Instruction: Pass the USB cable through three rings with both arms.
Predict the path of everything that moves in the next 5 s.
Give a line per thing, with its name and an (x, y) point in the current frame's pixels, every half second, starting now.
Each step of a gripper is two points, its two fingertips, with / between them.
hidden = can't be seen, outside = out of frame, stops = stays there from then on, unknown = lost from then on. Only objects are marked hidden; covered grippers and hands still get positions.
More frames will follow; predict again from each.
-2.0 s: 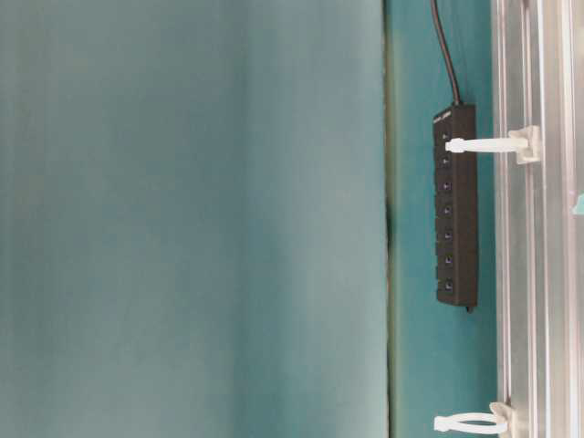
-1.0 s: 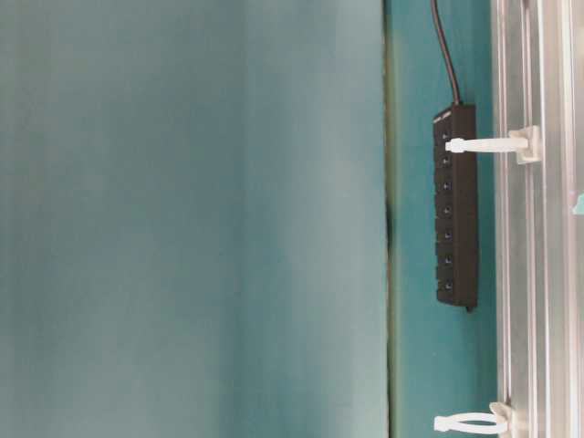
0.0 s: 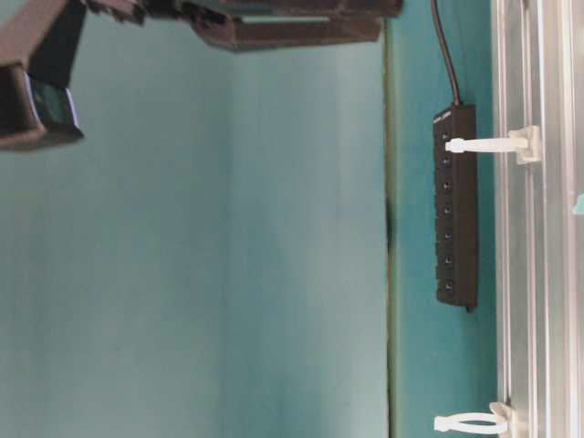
right gripper: (401, 5)/(381, 29) (454, 15)/(422, 42) (474, 27)/(456, 47) (518, 24)/(471, 64) (575, 40)/(521, 83) (582, 41)/(580, 75) (582, 56)/(582, 76) (582, 63)/(582, 81) (582, 70)/(582, 83) (582, 76)/(582, 83) (564, 62)/(563, 65)

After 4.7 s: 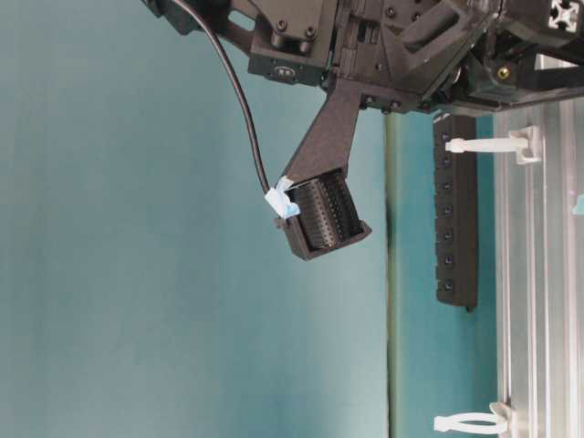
black USB cable: hidden hidden hidden (446, 46) (368, 27) hidden hidden hidden hidden (480, 6) (483, 11)
right gripper: (582, 78)/(582, 82) (550, 51)/(548, 53) (516, 23)/(511, 24) (463, 0)/(457, 0) (392, 0)/(387, 0) outside outside outside outside outside outside

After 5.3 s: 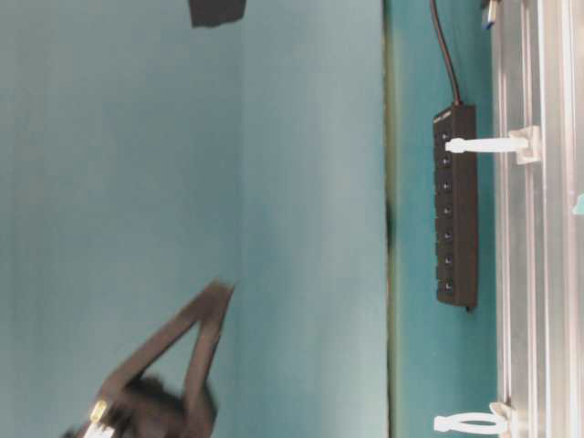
black USB cable: (490, 12) (481, 13) (471, 18) (471, 18) (471, 18) (472, 18) (473, 18) (470, 21) (450, 35) (434, 45) (422, 47)
left gripper: (227, 285)/(220, 283) (300, 157)/(292, 155) (365, 101)/(358, 100) (427, 48)/(417, 49) (471, 18)/(455, 20) (505, 1)/(484, 5) (496, 3)/(487, 5) (492, 8)/(483, 10) (469, 37)/(460, 36) (448, 57)/(439, 54) (431, 65)/(423, 62)

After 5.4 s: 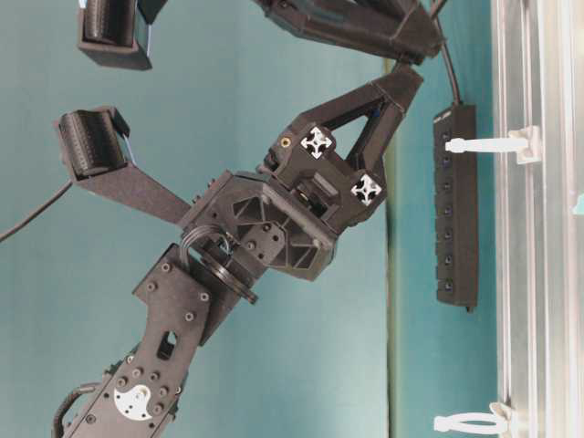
black USB cable: (412, 49) (420, 50) (447, 46) (469, 56) (491, 62) (491, 75) (489, 87) (495, 93) (500, 98) (502, 102) (502, 104)
right gripper: (443, 47)/(423, 60) (448, 49)/(436, 58) (483, 20)/(472, 30) (501, 38)/(492, 46) (521, 44)/(512, 52) (519, 68)/(509, 76) (516, 92)/(505, 100) (522, 105)/(511, 111) (529, 118)/(518, 123) (530, 126)/(519, 130) (529, 128)/(518, 132)
left gripper: (417, 71)/(409, 68) (413, 104)/(400, 100) (380, 196)/(357, 201) (346, 252)/(322, 251) (340, 295)/(323, 292) (336, 304)/(323, 300) (337, 305)/(326, 301) (357, 298)/(342, 296) (377, 292)/(359, 290) (436, 260)/(411, 263) (495, 206)/(466, 215)

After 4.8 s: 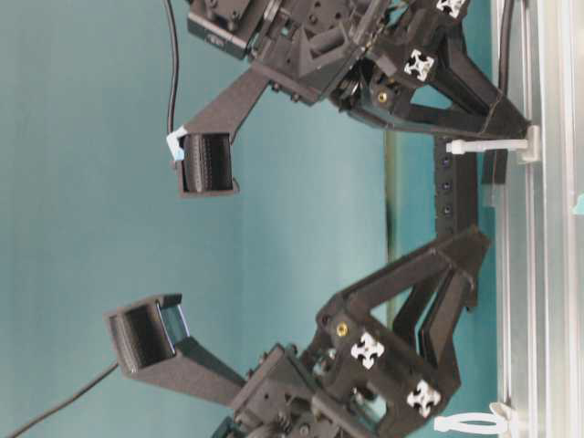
black USB cable: (502, 104) (502, 104) (502, 104) (502, 104) (501, 104) (500, 116) (499, 129) (482, 157) (478, 157) (478, 154) (480, 151)
right gripper: (529, 129)/(518, 132) (529, 127)/(518, 131) (529, 128)/(518, 132) (528, 129)/(517, 132) (528, 128)/(517, 132) (535, 116)/(501, 123) (541, 104)/(485, 114) (492, 124)/(467, 132) (489, 180)/(461, 180) (485, 225)/(463, 224) (479, 238)/(470, 245)
left gripper: (484, 233)/(453, 239) (510, 171)/(484, 182) (520, 167)/(499, 173) (522, 167)/(507, 169) (522, 169)/(513, 168) (525, 186)/(516, 185) (527, 204)/(517, 202) (491, 267)/(482, 265) (483, 274)/(474, 270) (479, 275)/(470, 270) (476, 275)/(463, 272)

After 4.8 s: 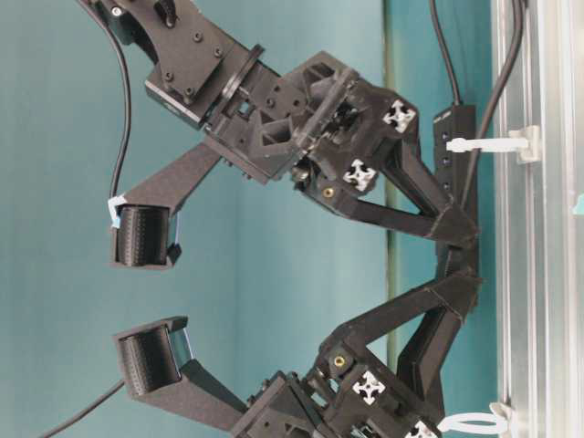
black USB cable: (478, 151) (482, 151) (484, 151) (477, 170) (474, 184) (478, 192) (488, 197) (495, 211) (503, 221) (511, 221) (518, 221)
right gripper: (478, 237)/(469, 244) (479, 240)/(471, 246) (484, 232)/(474, 242) (466, 269)/(458, 278) (463, 294)/(457, 299) (466, 314)/(469, 309) (487, 324)/(481, 320) (488, 356)/(482, 354) (491, 375)/(484, 373) (499, 391)/(492, 388) (507, 406)/(500, 402)
left gripper: (478, 275)/(470, 270) (473, 275)/(453, 276) (426, 322)/(400, 317) outside outside outside outside outside outside outside outside

